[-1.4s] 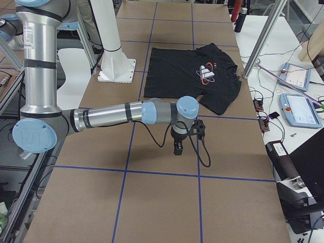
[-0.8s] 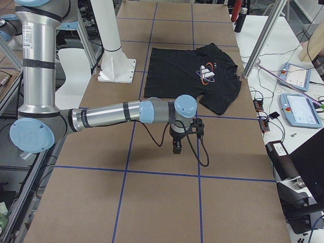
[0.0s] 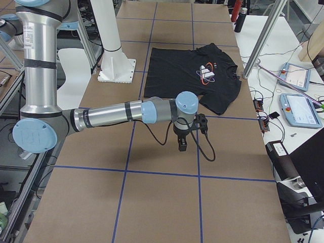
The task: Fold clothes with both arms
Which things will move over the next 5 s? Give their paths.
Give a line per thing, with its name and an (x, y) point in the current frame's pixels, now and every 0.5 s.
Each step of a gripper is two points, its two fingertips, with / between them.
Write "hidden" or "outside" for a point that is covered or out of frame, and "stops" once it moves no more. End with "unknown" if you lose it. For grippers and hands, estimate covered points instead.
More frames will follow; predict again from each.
robot's left gripper: outside outside outside outside outside outside outside outside outside outside (199, 8)/(196, 11)
robot's right gripper: (179, 132)/(182, 148) (198, 120)/(201, 134) (215, 111)/(215, 123) (219, 105)/(218, 115) (221, 107)/(221, 115) (222, 110)/(222, 115) (223, 106)/(223, 106) (221, 83)/(221, 83) (219, 78)/(219, 78) (218, 75)/(217, 78) (208, 67)/(207, 77)

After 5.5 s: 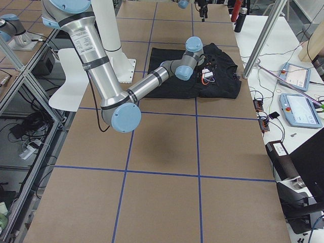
robot's left gripper: (207, 22)/(204, 25) (210, 32)/(208, 35) (209, 39)/(208, 41) (211, 41)/(210, 43) (213, 42)/(212, 44) (212, 43)/(212, 45) (212, 44)/(212, 44) (214, 40)/(214, 40) (212, 48)/(212, 48) (214, 52)/(214, 52) (213, 51)/(214, 52)
robot's right gripper: (200, 70)/(199, 82) (196, 71)/(194, 84) (196, 73)/(194, 86) (196, 75)/(195, 88) (195, 76)/(194, 89) (195, 76)/(194, 88) (195, 76)/(194, 88) (195, 75)/(193, 88) (194, 77)/(193, 89) stops

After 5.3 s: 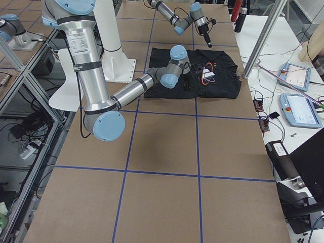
robot's left gripper: (209, 47)/(210, 48) (201, 44)/(202, 43) (198, 40)/(199, 39) (198, 40)/(199, 39) (198, 40)/(199, 39) (198, 40)/(199, 39) (198, 40)/(199, 39) (198, 40)/(199, 38) (184, 35)/(185, 35) (170, 34)/(171, 36) (159, 39)/(161, 42)
robot's right gripper: (191, 78)/(188, 90) (170, 83)/(163, 94) (151, 89)/(143, 98) (147, 92)/(140, 100) (148, 93)/(142, 100) (147, 93)/(143, 99) (146, 95)/(144, 98) (145, 94)/(144, 94) (143, 94)/(143, 95) (140, 94)/(140, 94) (139, 93)/(139, 93)

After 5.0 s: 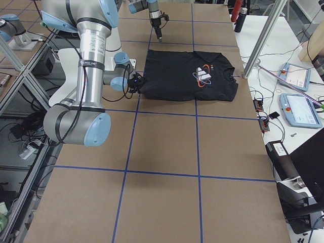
robot's left gripper: (158, 40)/(160, 43) (152, 45)/(154, 48) (149, 47)/(151, 50) (148, 48)/(149, 51) (148, 50)/(149, 52) (148, 51)/(149, 52) (149, 50)/(149, 50) (148, 43)/(148, 43) (144, 39)/(144, 39) (148, 36)/(149, 36) (168, 32)/(168, 32)
robot's right gripper: (139, 93)/(139, 93) (136, 93)/(136, 93) (136, 93)/(136, 93) (137, 93)/(137, 93) (137, 94)/(137, 94) (137, 94)/(137, 94) (137, 94)/(137, 94) (136, 93)/(136, 94) (136, 91)/(136, 91) (144, 86)/(144, 86) (162, 79)/(162, 79)

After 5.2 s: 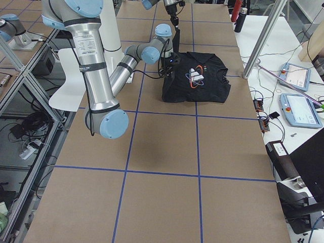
black printed T-shirt: (194, 76) (197, 77) (200, 77) (202, 77) (203, 77) stops
robot's left gripper: (177, 31)/(177, 31) (192, 35)/(192, 35) (200, 38)/(201, 38) (207, 41)/(207, 41) (211, 43)/(211, 43) stops
robot's right gripper: (169, 77)/(169, 77) (187, 80)/(187, 81) (202, 85)/(201, 85) (214, 93)/(213, 93) (218, 94)/(218, 94) (218, 96)/(218, 96) (220, 99)/(220, 99) (221, 100)/(221, 100) (223, 96)/(220, 99) (213, 89)/(205, 97) (191, 90)/(182, 98)

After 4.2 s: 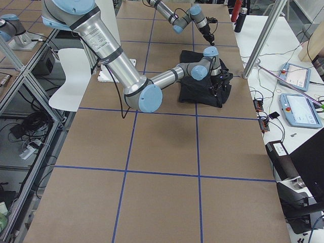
black printed T-shirt: (204, 79) (204, 79) (204, 79) (204, 79) (204, 79) (204, 79) (202, 80) (199, 82) (190, 84) (178, 86) (167, 87)
robot's left gripper: (212, 45)/(213, 45) (212, 44)/(213, 44) (212, 44)/(213, 44) (212, 44)/(213, 44) (212, 44)/(213, 44) (211, 44)/(213, 44) (211, 44)/(213, 45) (211, 44)/(213, 45) (210, 43)/(212, 43) (206, 43)/(208, 43) (199, 41)/(201, 41)
robot's right gripper: (224, 92)/(217, 98) (203, 89)/(195, 97) (186, 92)/(178, 99) (185, 95)/(177, 102) (185, 95)/(178, 102) (185, 97)/(180, 101) (181, 99)/(181, 99) (174, 96)/(174, 96) (149, 90)/(149, 90) (123, 83)/(122, 83) (128, 78)/(122, 83)

